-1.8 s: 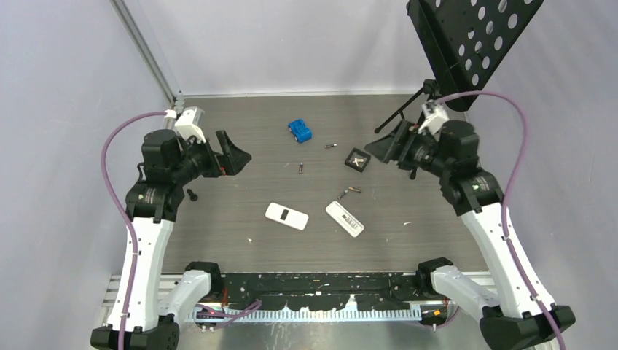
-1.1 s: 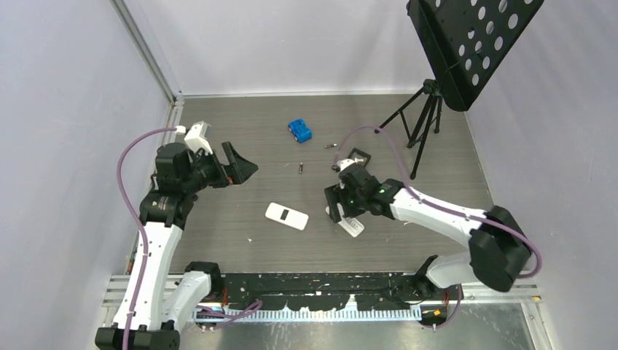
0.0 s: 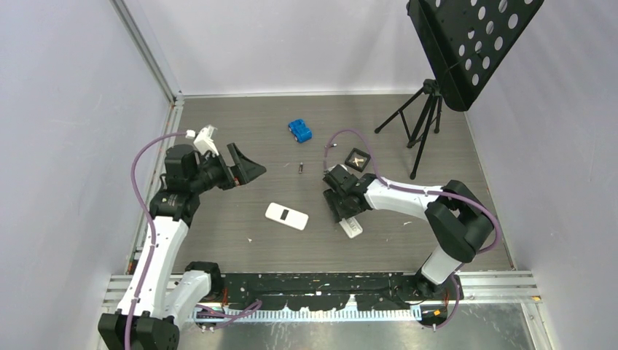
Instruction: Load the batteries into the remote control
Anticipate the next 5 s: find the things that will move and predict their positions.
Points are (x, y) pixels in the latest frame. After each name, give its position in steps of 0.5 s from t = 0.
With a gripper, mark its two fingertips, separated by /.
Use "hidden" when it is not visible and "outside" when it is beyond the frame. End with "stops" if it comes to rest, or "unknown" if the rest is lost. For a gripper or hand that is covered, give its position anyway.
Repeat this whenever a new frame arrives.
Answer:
white remote control: (346, 219) (335, 217) (324, 214) (317, 211) (315, 203) (315, 200) (315, 201) (315, 201) (314, 199) (312, 195) (311, 192)
robot's left gripper: (246, 173)/(265, 168) (287, 196)/(301, 186) (303, 198)/(310, 191) (310, 200)/(311, 199) (302, 196)/(304, 195) (306, 195)/(308, 194) (305, 196)/(307, 194) (305, 195)/(307, 194) (305, 194)/(307, 192) (305, 191)/(307, 189) (303, 185)/(306, 184)
robot's right gripper: (338, 218)/(350, 213) (318, 206)/(330, 199) (309, 212)/(319, 202) (310, 213)/(320, 204) (323, 198)/(337, 200) (327, 195)/(336, 202) (324, 197)/(332, 205) (324, 199)/(332, 207) (322, 197)/(330, 205) (322, 194)/(327, 202) (320, 193)/(324, 200)

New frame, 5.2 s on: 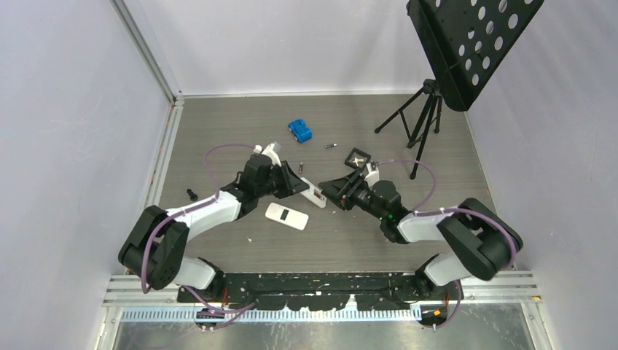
white remote control: (311, 191) (305, 194) (314, 193) (322, 191) (323, 187) (320, 183) (298, 189) (288, 193) (288, 194) (291, 195) (302, 197)
robot's left gripper: (303, 187)/(307, 186) (301, 188)/(304, 188) (314, 197)/(315, 198) (320, 188)/(321, 193) (328, 165)/(328, 167) (328, 163)/(329, 164) (295, 168)/(299, 170) (290, 175)/(295, 176) (290, 176)/(294, 178) (292, 179)/(296, 180) (311, 178)/(315, 178)
robot's right gripper: (320, 184)/(322, 190) (327, 191)/(340, 199) (325, 211)/(334, 202) (321, 223)/(322, 221) (315, 202)/(315, 200) (313, 201)/(315, 196) (333, 176)/(346, 180) (345, 190)/(356, 194) (341, 190)/(350, 193) (344, 193)/(345, 193) (332, 186)/(333, 185)

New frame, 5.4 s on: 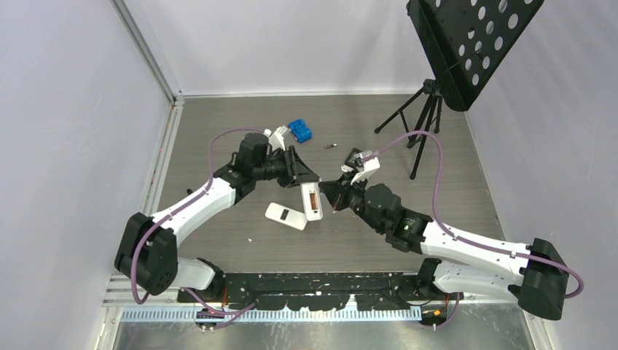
white remote control: (311, 198) (311, 197) (310, 194) (306, 188) (308, 178) (309, 171) (311, 174) (310, 172) (311, 174) (299, 184) (294, 186)
small dark battery: hidden hidden (313, 196) (310, 192) (312, 181) (313, 174) (315, 177) (314, 174) (315, 176) (301, 190) (296, 193)
robot's left gripper: (315, 180)/(319, 178) (315, 178)/(319, 176) (312, 177)/(315, 174) (307, 169)/(311, 167) (305, 156)/(308, 153) (306, 153)/(309, 149) (309, 154)/(311, 151) (309, 152)/(312, 149) (308, 153)/(311, 150) (302, 165)/(304, 165) (299, 170)/(302, 172)
robot's right gripper: (321, 183)/(322, 182) (315, 190)/(316, 190) (315, 192)/(324, 189) (320, 184)/(339, 193) (318, 172)/(325, 191) (310, 164)/(314, 183) (309, 161)/(311, 179) (311, 163)/(312, 175) (313, 162)/(315, 178) (339, 162)/(352, 167) (351, 192)/(374, 190)

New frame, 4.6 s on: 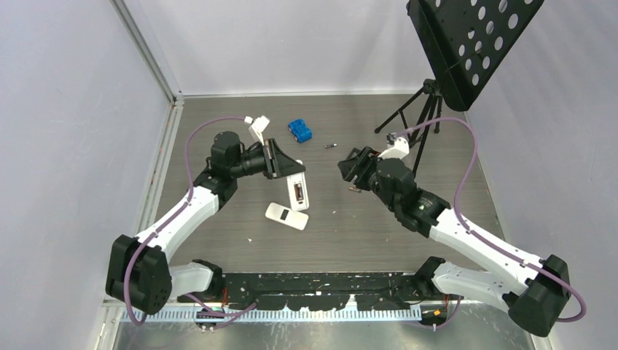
white remote control: (297, 186) (293, 186) (290, 186) (290, 186) (290, 187) (288, 187) (287, 187) (285, 187) (293, 190) (313, 195) (317, 194)
small dark battery: (299, 191) (295, 193) (292, 194) (292, 193) (292, 193) (290, 193) (289, 192) (287, 194) (295, 196) (315, 197) (319, 197)
small dark battery: (354, 189) (354, 189) (354, 189) hidden (351, 188) (350, 188) (349, 188) hidden hidden hidden (322, 197)
robot's left gripper: (302, 167)/(304, 167) (299, 171)/(302, 172) (294, 168)/(297, 169) (292, 168)/(296, 169) (292, 168)/(296, 169) (292, 168)/(295, 169) (289, 168)/(293, 168) (287, 169)/(291, 169) (293, 171)/(296, 171) (316, 178)/(318, 175) (320, 177)/(321, 174)
robot's right gripper: (341, 163)/(355, 167) (351, 193)/(374, 190) (347, 181)/(360, 185) (348, 187)/(362, 195) (353, 183)/(362, 189) (348, 184)/(355, 186) (345, 183)/(362, 186) (340, 188)/(350, 190) (351, 191)/(352, 192) (335, 181)/(335, 181) (321, 199)/(322, 199)

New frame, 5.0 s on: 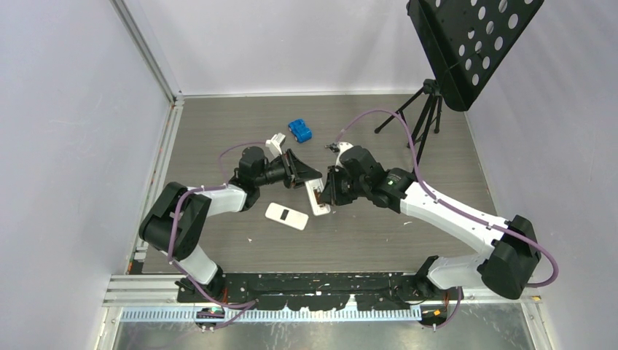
white remote control: (317, 194) (317, 194) (316, 184) (314, 173) (313, 162) (313, 165) (314, 168) (314, 172) (311, 176) (307, 181) (304, 185)
small dark battery: (319, 197) (318, 196) (317, 187) (316, 175) (315, 163) hidden hidden hidden hidden hidden (304, 191)
small dark battery: (322, 197) hidden hidden hidden (318, 163) hidden hidden hidden hidden hidden (307, 191)
robot's left gripper: (320, 177)/(321, 174) (320, 176)/(322, 173) (320, 168)/(320, 165) (313, 148)/(312, 144) (311, 146)/(309, 141) (312, 147)/(311, 143) (312, 147)/(310, 142) (312, 153)/(312, 149) (312, 161)/(313, 161) (312, 166)/(313, 165) (310, 166)/(312, 165)
robot's right gripper: (321, 199)/(322, 199) (315, 199)/(321, 198) (315, 188)/(329, 187) (325, 175)/(337, 180) (319, 167)/(327, 175) (314, 166)/(322, 174) (314, 166)/(317, 169) (309, 170)/(319, 178) (308, 187)/(313, 186) (305, 193)/(308, 191) (304, 190)/(312, 186)

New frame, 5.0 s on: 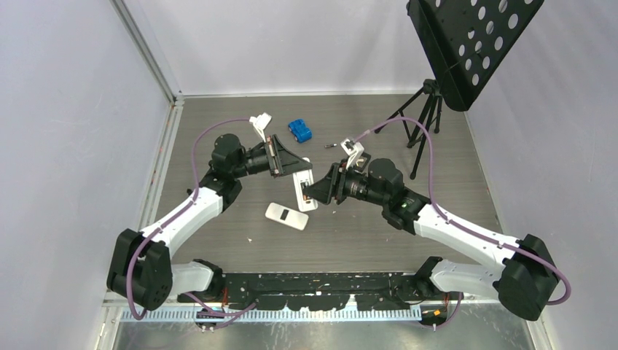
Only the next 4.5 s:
white remote control: (304, 185) (303, 185) (301, 186) (292, 187) (285, 189) stops
small dark battery: (304, 190) (303, 191) (301, 191) (294, 191) stops
small dark battery: (307, 190) (306, 191) (304, 191) (296, 191) stops
robot's left gripper: (311, 166)/(312, 165) (310, 167)/(311, 166) (307, 166)/(309, 165) (290, 167)/(293, 166) (284, 170)/(288, 168) stops
robot's right gripper: (303, 191)/(311, 187) (308, 185)/(313, 183) (306, 184)/(309, 183) (315, 178)/(329, 177) (345, 177)/(363, 182) (337, 168)/(345, 170) (337, 161)/(343, 162) (341, 175)/(346, 175) (355, 187)/(362, 188) (358, 184)/(375, 186)

